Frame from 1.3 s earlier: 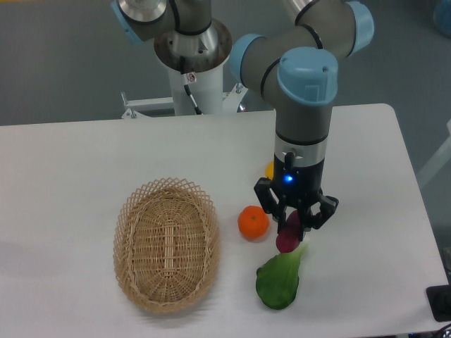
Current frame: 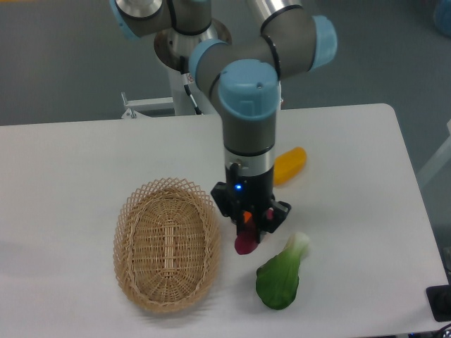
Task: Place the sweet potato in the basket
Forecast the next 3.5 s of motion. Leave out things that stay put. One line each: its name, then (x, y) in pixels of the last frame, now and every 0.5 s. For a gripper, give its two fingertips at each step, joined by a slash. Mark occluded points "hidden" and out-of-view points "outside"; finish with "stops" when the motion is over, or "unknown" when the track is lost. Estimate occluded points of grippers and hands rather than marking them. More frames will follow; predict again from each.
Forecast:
purple sweet potato: (253, 233) (226, 235) (199, 236) (177, 238) (172, 241) stops
gripper: (258, 238)/(243, 233) (219, 243)/(204, 239) (190, 244)/(178, 239) (178, 245)/(164, 239) (178, 247)/(150, 233) (186, 259)/(150, 247) (262, 232)/(220, 224) (315, 193)/(274, 177)

